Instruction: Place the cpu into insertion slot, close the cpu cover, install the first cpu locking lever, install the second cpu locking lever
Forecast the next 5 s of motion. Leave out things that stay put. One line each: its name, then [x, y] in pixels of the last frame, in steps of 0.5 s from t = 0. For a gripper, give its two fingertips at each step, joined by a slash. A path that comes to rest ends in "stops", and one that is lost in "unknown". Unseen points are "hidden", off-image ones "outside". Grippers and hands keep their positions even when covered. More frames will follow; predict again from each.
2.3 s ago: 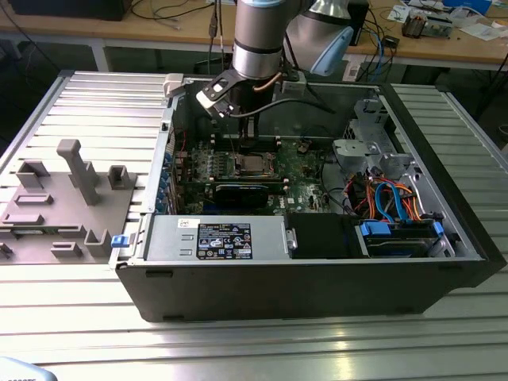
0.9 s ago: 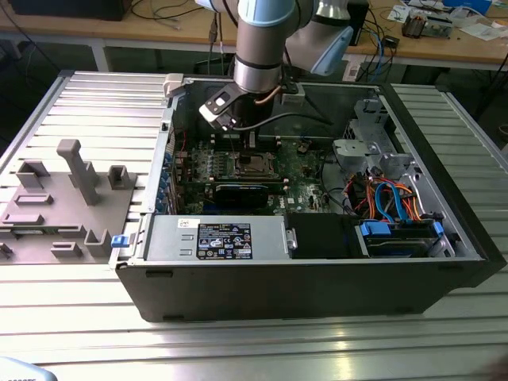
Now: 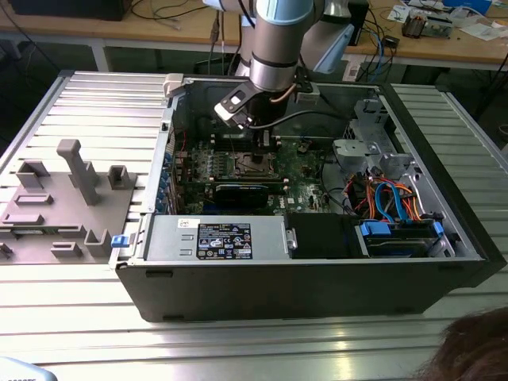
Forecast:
gripper: [256, 160]/[256, 160] [257, 158]/[257, 158] [258, 155]/[258, 155] [258, 153]/[258, 153] [258, 153]/[258, 152] [258, 152]/[258, 152] [258, 151]/[258, 151] [258, 150]/[258, 150] [259, 147]/[259, 146] [259, 143]/[259, 143] [260, 141]/[260, 141]

